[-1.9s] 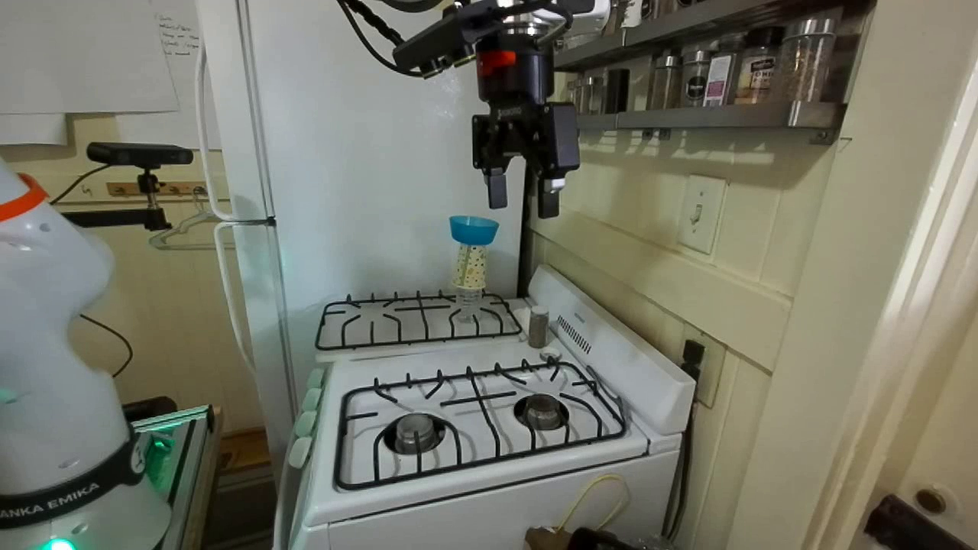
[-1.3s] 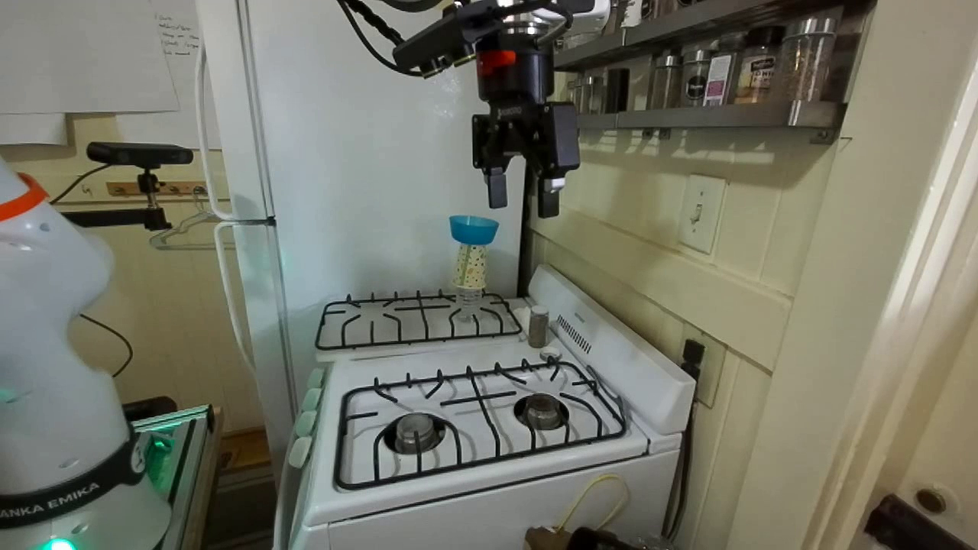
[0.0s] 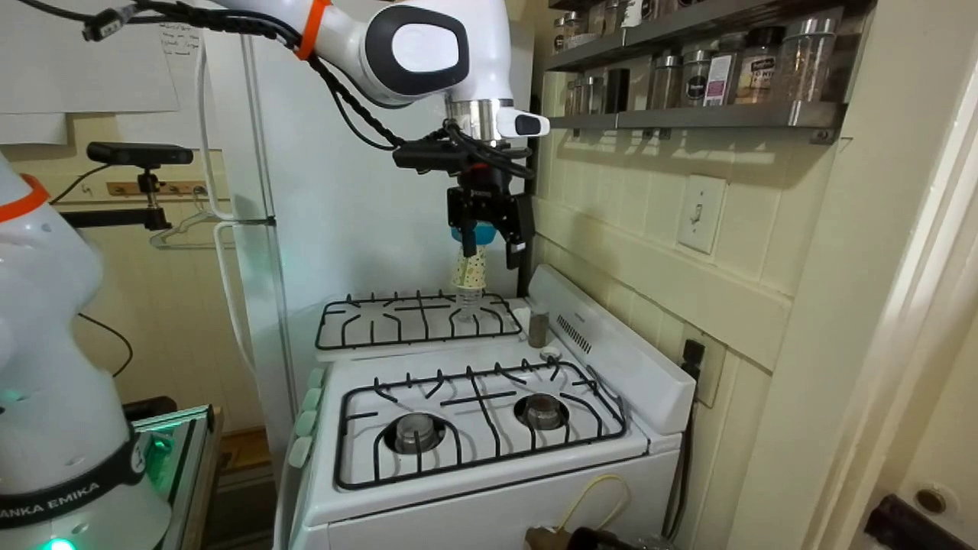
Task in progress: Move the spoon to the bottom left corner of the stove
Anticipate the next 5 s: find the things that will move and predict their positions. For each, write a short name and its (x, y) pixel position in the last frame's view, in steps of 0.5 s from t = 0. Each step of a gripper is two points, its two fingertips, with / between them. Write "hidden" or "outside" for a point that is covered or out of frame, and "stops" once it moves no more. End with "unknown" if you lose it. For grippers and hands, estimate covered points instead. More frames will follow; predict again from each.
gripper: (513, 269)/(472, 258) (540, 263)/(501, 257) (531, 282)/(494, 277) (570, 331)/(525, 338) (582, 345)/(536, 352) (619, 372)/(571, 383) (628, 382)/(581, 389) (647, 388)/(599, 392) (644, 406)/(606, 401) (638, 411)/(605, 403) (636, 423)/(618, 417)

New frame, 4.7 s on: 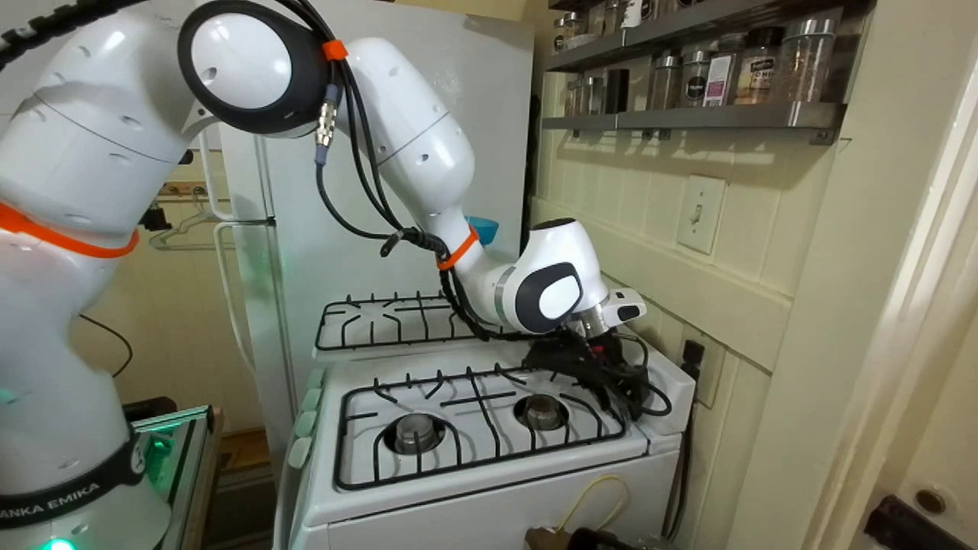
metal spoon: (610, 397) (610, 398) (597, 365) (561, 349) (521, 335) (479, 317) (437, 300) (430, 297) (421, 282) (400, 281) (386, 290)
gripper: (636, 416)/(607, 408) (634, 421)/(622, 417) (614, 381)/(606, 380) (579, 364)/(576, 364) (537, 344)/(534, 344) (487, 321)/(484, 321) (457, 306)/(454, 306) (455, 304)/(453, 304) (443, 289)/(441, 289) (413, 283)/(411, 284) (400, 301)/(397, 301)

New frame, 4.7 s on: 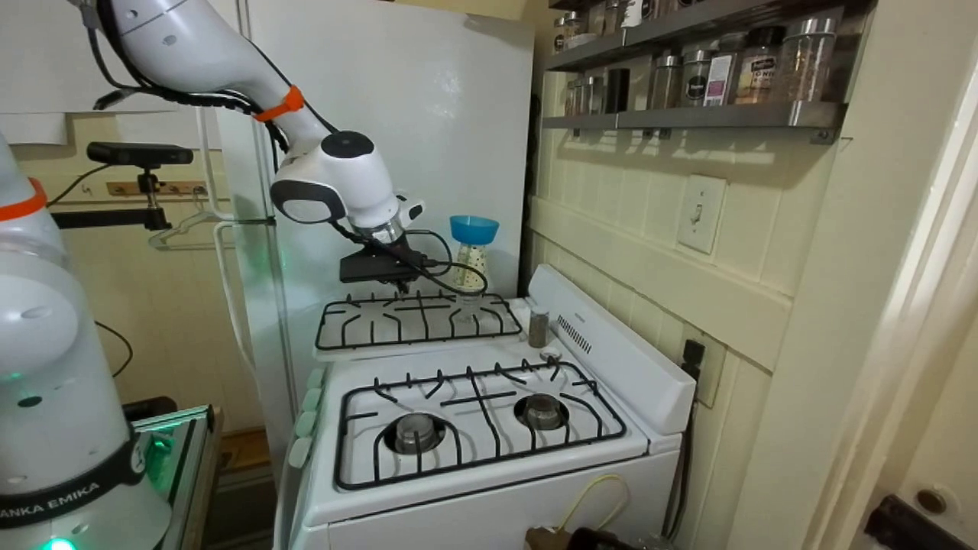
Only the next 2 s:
metal spoon: (390, 281) (382, 298) (378, 308) (376, 317) (376, 321)
gripper: (405, 291)/(403, 292) (397, 309)/(395, 309) (389, 316)/(387, 316) (390, 315)/(387, 315) (399, 312)/(378, 311)

